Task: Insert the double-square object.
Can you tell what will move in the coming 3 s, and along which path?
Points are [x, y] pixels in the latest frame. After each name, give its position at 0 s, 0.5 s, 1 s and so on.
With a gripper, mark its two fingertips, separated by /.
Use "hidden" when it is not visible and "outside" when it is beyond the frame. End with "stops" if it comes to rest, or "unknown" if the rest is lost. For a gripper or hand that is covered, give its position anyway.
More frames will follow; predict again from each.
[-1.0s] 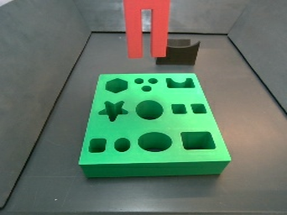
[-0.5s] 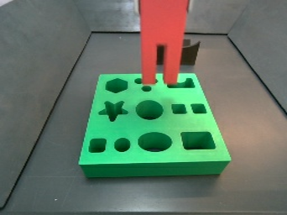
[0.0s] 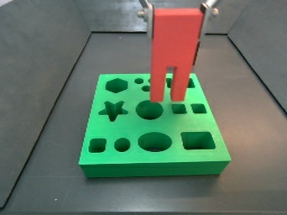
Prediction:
red two-pronged double-square block: [173, 54] [183, 62] [187, 63] [194, 67] [203, 71] [204, 69] [198, 68]
robot gripper: [150, 38]/[201, 37] [160, 48]/[213, 47] [164, 49]/[217, 48] [171, 53]/[224, 53] [182, 57]/[234, 55] [183, 56]/[234, 54] [177, 55]/[226, 53]

